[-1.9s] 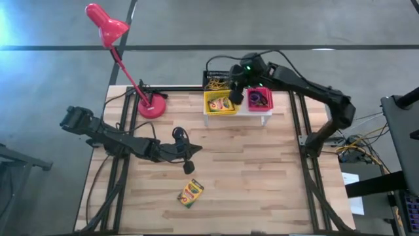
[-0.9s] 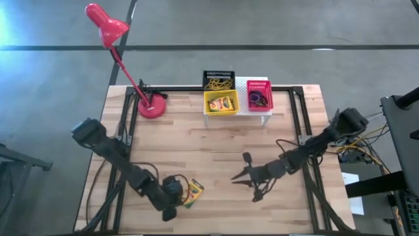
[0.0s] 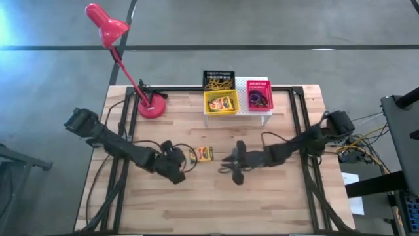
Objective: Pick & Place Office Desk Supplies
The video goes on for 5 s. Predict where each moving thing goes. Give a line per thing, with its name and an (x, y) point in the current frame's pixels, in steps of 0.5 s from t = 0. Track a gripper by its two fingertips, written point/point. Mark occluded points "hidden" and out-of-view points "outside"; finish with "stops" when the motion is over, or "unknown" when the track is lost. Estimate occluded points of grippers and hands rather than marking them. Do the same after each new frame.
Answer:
yellow crayon box: (201, 155) (202, 154) (202, 154) (205, 154) (205, 154) (204, 153) (205, 154) (210, 156) (216, 148) (218, 126) (218, 100)
robot's left gripper: (185, 160)/(185, 160) (188, 160)/(188, 160) (190, 157)/(190, 157) (195, 161)/(195, 161) (188, 160)/(188, 160) (193, 156)/(193, 156) (196, 157)/(196, 157) (197, 157)/(197, 157) (194, 154)/(194, 154) stops
robot's right gripper: (221, 165)/(222, 161) (211, 160)/(214, 155) (206, 160)/(209, 155) (209, 158)/(212, 153) (213, 159)/(217, 153) (208, 159)/(211, 154) (211, 156)/(214, 153) (217, 157)/(217, 157) (220, 150)/(220, 150) (224, 123)/(224, 123) (221, 94)/(221, 94)

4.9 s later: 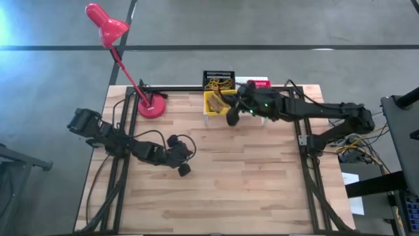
robot's left gripper: (193, 153)/(193, 153) (192, 152)/(192, 152) (192, 152)/(192, 152) (193, 152)/(193, 152) (201, 145)/(201, 145) (215, 128)/(215, 128) (219, 118)/(219, 118) (219, 116)/(219, 117) (222, 118)/(222, 118) (215, 126)/(215, 126) (212, 127)/(212, 127)
robot's right gripper: (222, 97)/(222, 97) (215, 92)/(215, 92) (219, 97)/(219, 97) (234, 96)/(234, 96) (233, 96)/(233, 96) (231, 93)/(231, 93) (228, 98)/(228, 98) (226, 105)/(226, 105) (225, 104)/(229, 100) (231, 121)/(236, 113) (251, 153)/(254, 146)

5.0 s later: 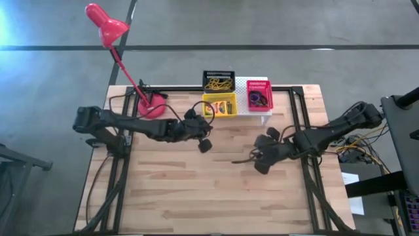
robot's left gripper: (212, 127)/(212, 127) (214, 115)/(214, 115) (218, 125)/(218, 125) (213, 152)/(213, 152) (213, 147)/(213, 147) (208, 140)/(208, 140) (177, 132)/(177, 132) (164, 136)/(164, 136) (165, 144)/(165, 144) stops
robot's right gripper: (251, 153)/(254, 146) (249, 155)/(252, 149) (249, 152)/(252, 147) (254, 162)/(254, 158) (269, 151)/(269, 151) (266, 148)/(266, 148) stops

